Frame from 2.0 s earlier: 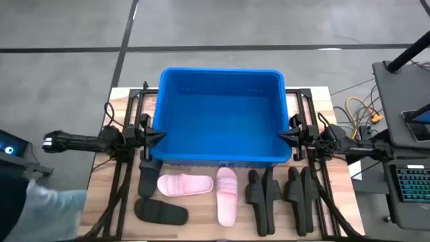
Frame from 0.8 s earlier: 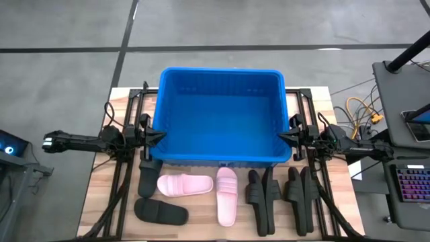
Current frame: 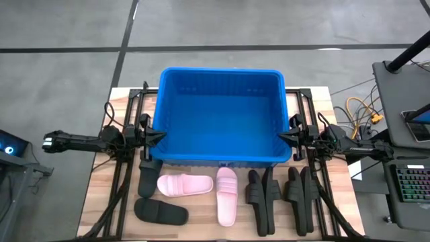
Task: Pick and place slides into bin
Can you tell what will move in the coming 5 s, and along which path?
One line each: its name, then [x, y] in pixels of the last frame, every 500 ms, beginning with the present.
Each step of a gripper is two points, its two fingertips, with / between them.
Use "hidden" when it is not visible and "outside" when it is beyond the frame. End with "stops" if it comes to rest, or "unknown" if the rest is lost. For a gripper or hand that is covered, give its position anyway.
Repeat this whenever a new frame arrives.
robot's left gripper: [171, 136]/[171, 136] [171, 136]/[171, 136] [171, 136]/[171, 136] [171, 135]/[171, 135] [162, 127]/[162, 127] [156, 117]/[155, 120] [191, 122]/[186, 134] [177, 143]/[176, 153] [156, 169]/[159, 179] [147, 170]/[150, 181] [143, 166]/[147, 176]
robot's right gripper: [278, 135]/[278, 135] [278, 135]/[278, 135] [278, 135]/[278, 135] [280, 133]/[280, 133] [301, 116]/[301, 116] [303, 105]/[303, 105] [303, 105]/[303, 105] [299, 105]/[299, 105] stops

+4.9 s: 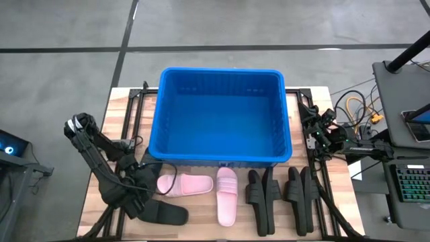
black slide: [149, 173] [149, 173] [149, 173] [148, 177] [148, 181] [147, 187] [152, 195] [180, 157] [192, 133] [205, 109] [192, 108]
robot's left gripper: [143, 168]/[147, 178] [143, 163]/[147, 171] [144, 159]/[148, 167] [147, 159]/[151, 166] [148, 164]/[148, 164] [146, 173]/[146, 173] [159, 190]/[159, 190] [187, 130]/[187, 130] [202, 105]/[202, 105] [199, 95]/[199, 95] [187, 93]/[187, 93]

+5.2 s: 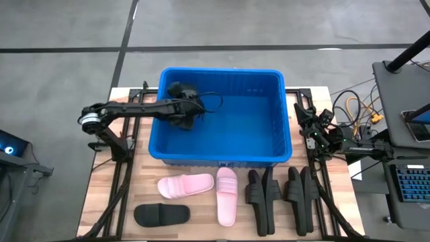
black slide: [187, 108] [182, 110] [180, 110] [181, 112] [184, 115] stops
robot's left gripper: [182, 94]/[182, 94] [176, 98]/[176, 98] [176, 98]/[176, 98] [175, 96]/[176, 99] [177, 100]/[181, 110] [178, 106]/[181, 118] [190, 105]/[197, 116] [182, 145]/[189, 147] [167, 201]/[181, 203] [155, 213]/[170, 212] [147, 212]/[162, 213]

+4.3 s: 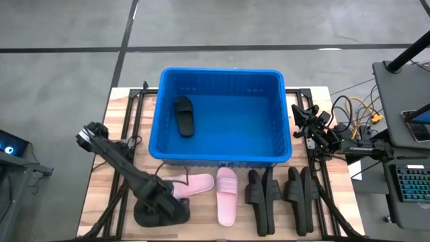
black slide: [162, 215] [162, 215] [162, 215] [174, 208] [204, 192] [212, 131] [195, 104] [187, 106] [183, 108] [182, 110] [181, 112]
robot's left gripper: [161, 213]/[176, 214] [149, 211]/[164, 211] [147, 211]/[156, 212] [151, 215]/[151, 216] [203, 193]/[203, 193] [211, 106]/[211, 106] [193, 91]/[193, 91] [188, 95]/[188, 95] [182, 95]/[182, 95] [180, 99]/[180, 102] [178, 96]/[179, 111]

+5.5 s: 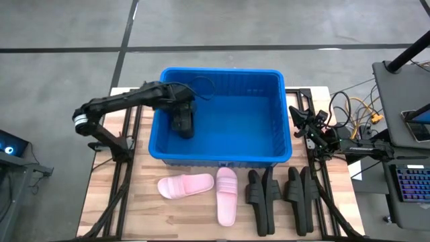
pink slide: [185, 186] [185, 186] [185, 186] [185, 186] [185, 186] [185, 186] [187, 195] [215, 159] [215, 112] [212, 108] [208, 112]
robot's left gripper: [179, 104]/[182, 121] [192, 132]/[201, 137] [183, 166]/[201, 170] [182, 187]/[201, 190] [169, 183]/[187, 185] [169, 184]/[180, 185] [174, 190]/[175, 190] [224, 162]/[224, 162] [208, 89]/[208, 89] [211, 96]/[211, 96] [207, 98]/[207, 98]

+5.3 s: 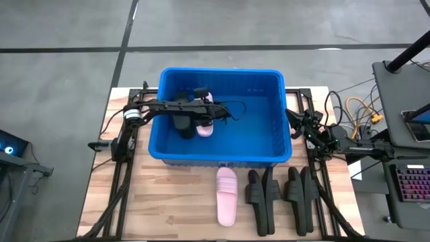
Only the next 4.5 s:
pink slide: [227, 196] [227, 196] [227, 196] [227, 196] [227, 196] [227, 196] [227, 196] [226, 197] [226, 186] [222, 131]
robot's left gripper: [202, 101]/[202, 101] [199, 102]/[199, 104] [201, 99]/[203, 113] [222, 119]/[224, 130] [226, 152]/[229, 174] [227, 184]/[230, 203] [224, 177]/[227, 194] [225, 177]/[227, 185] [228, 200]/[228, 200] [210, 81]/[211, 81]

